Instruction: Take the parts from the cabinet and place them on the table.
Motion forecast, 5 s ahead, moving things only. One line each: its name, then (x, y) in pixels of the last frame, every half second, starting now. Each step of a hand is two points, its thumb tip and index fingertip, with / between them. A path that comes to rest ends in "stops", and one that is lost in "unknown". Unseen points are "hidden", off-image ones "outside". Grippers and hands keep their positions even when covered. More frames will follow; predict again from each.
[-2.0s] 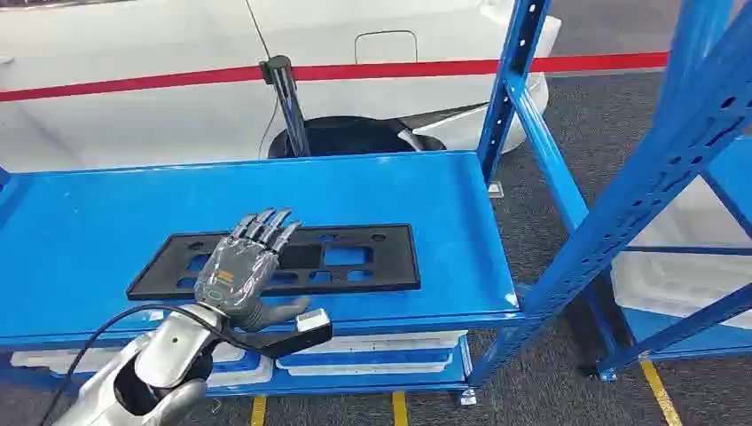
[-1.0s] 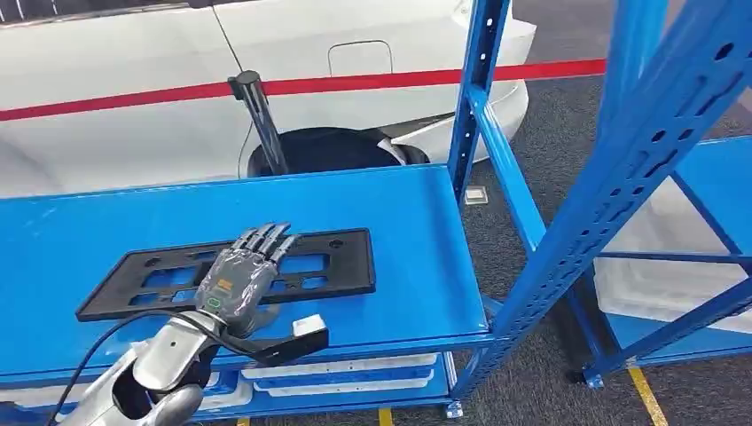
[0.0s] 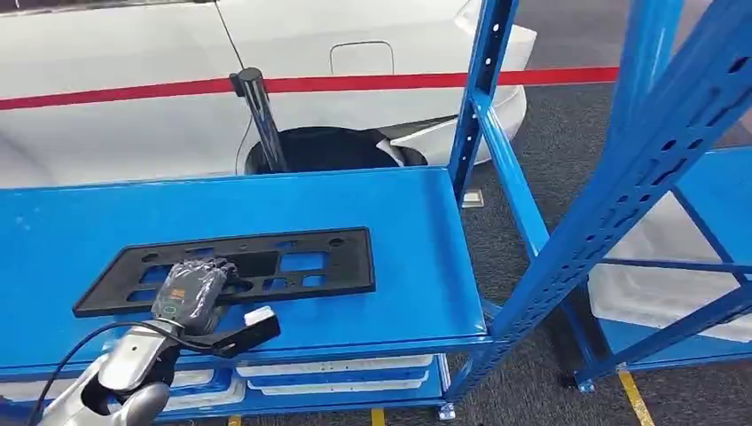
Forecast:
black plastic license plate holder: (230, 271) (218, 261) (193, 219) (115, 177) (117, 179) (131, 179) (162, 179) (186, 184) (213, 192) (234, 205) (246, 207)
left robot hand: (224, 304)/(239, 275) (219, 289)/(226, 262) (205, 268)/(193, 248) (152, 274)/(122, 283) (149, 275)/(118, 286) (180, 285)/(142, 291) (212, 288)/(174, 294) (229, 295)/(193, 303) (248, 300)/(213, 304) (256, 306)/(223, 310) (266, 306)/(233, 312)

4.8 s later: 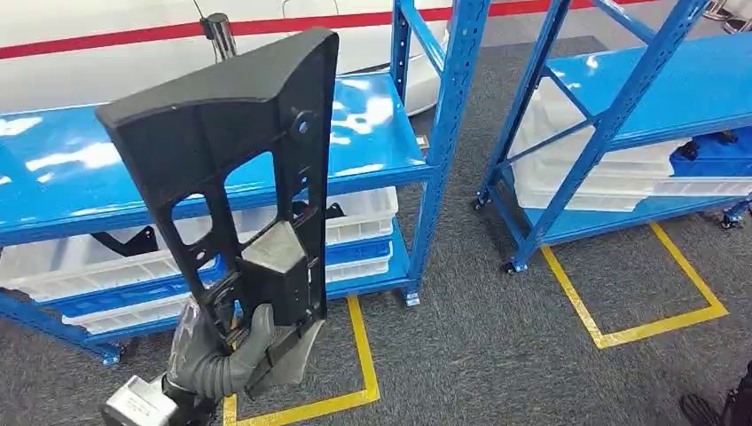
black plastic license plate holder: (244, 206) (248, 208) (251, 209) (254, 210) (257, 210) (259, 213) (261, 215) (261, 216) (261, 216) (260, 215) (255, 213)

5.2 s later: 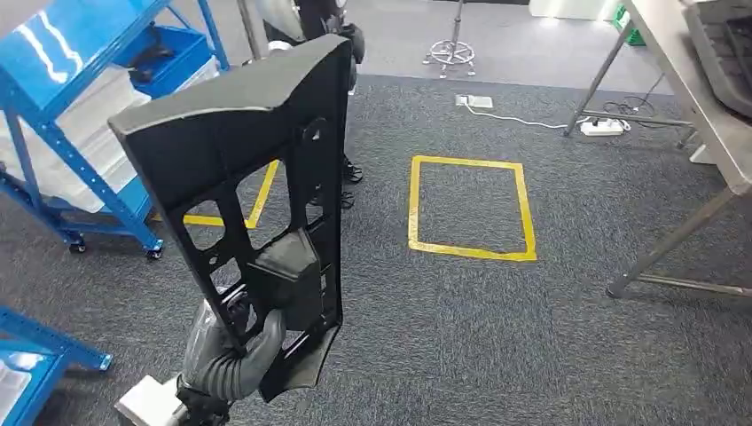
black plastic license plate holder: (256, 212) (253, 221) (253, 239) (213, 238) (195, 236) (209, 237) (239, 243) (261, 252) (271, 254) (272, 256) (273, 248)
left robot hand: (275, 311)/(243, 308) (273, 317)/(240, 315) (273, 330)/(241, 328) (250, 335)/(217, 337) (242, 332)/(210, 338) (252, 329)/(220, 335) (268, 332)/(236, 333) (278, 335)/(247, 333) (283, 333)/(254, 334) (286, 337)/(257, 334) (285, 326)/(256, 323)
human hand (person in jeans) on the left: outside outside outside outside (672, 60)/(658, 68) (601, 37)/(590, 46) (531, 27)/(522, 37) (468, 19)/(462, 28) (416, 18)/(410, 28) (352, 17)/(347, 26) (294, 22)/(289, 32)

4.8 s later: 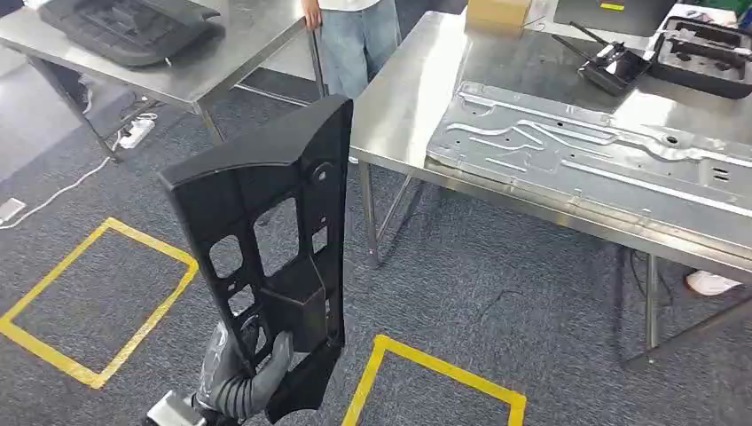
black plastic license plate holder: (270, 255) (277, 237) (273, 214) (270, 208) (262, 206) (262, 212) (256, 213) (270, 221) (285, 161) (297, 101) (311, 126)
left robot hand: (284, 333)/(255, 331) (287, 315)/(259, 312) (289, 300)/(259, 296) (290, 298)/(259, 294) (286, 296)/(253, 293) (285, 299)/(252, 296) (282, 300)/(250, 298) (287, 306)/(256, 305) (296, 242)/(261, 235) (304, 167)/(270, 154) (320, 148)/(301, 131)
human hand (person in jeans) on the left: (320, 20)/(315, 29) (255, 26)/(250, 36) (196, 37)/(191, 47) (144, 53)/(138, 64) (114, 62)/(107, 75) (88, 86)/(79, 100) (73, 112)/(64, 127) (59, 149)/(49, 164) (47, 156)/(37, 171) (32, 158)/(23, 173) (11, 169)/(4, 182)
human hand (person in black shorts) on the right: outside (746, 39)/(736, 44) (658, 30)/(645, 36) (602, 14)/(590, 20) (595, 18)/(581, 25) (601, 33)/(585, 40) (615, 56)/(599, 63) (603, 65)/(588, 73) (594, 62)/(579, 71) (585, 57)/(569, 65) (572, 51)/(556, 59)

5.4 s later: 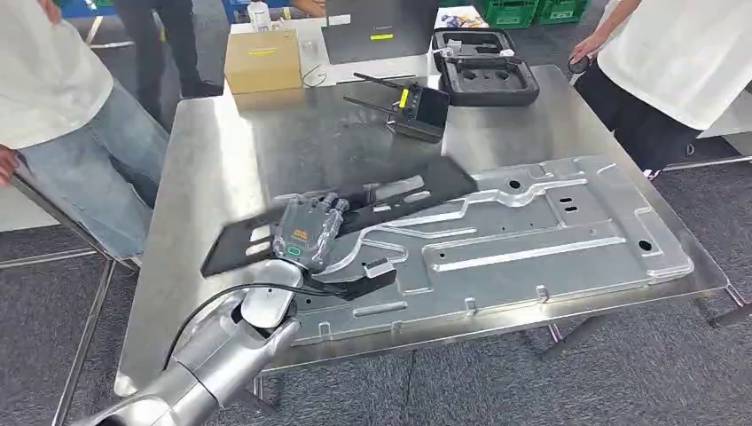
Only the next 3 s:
black plastic license plate holder: (342, 218) (338, 245) (342, 245) (348, 238) (345, 225) (336, 203) (343, 184)
left robot hand: (350, 231)/(347, 202) (363, 266)/(369, 200) (371, 268)/(390, 191) (337, 308)/(363, 252) (269, 375)/(299, 352) (223, 414)/(256, 404) outside
human hand (person in jeans) on the left: (20, 164)/(11, 180) (11, 162)/(4, 179) (18, 164)/(11, 182) (71, 131)/(64, 148) (146, 80)/(137, 96) (183, 56)/(173, 69) outside
human hand (person in black shorts) on the right: (584, 56)/(569, 65) (576, 54)/(562, 61) (577, 57)/(563, 66) (577, 59)/(563, 68) (569, 54)/(556, 62) (558, 41)/(546, 50) (558, 36)/(546, 45)
far-right human hand (person in black shorts): outside outside outside outside (726, 79)/(713, 89) (681, 111)/(682, 122) (652, 126)/(658, 136)

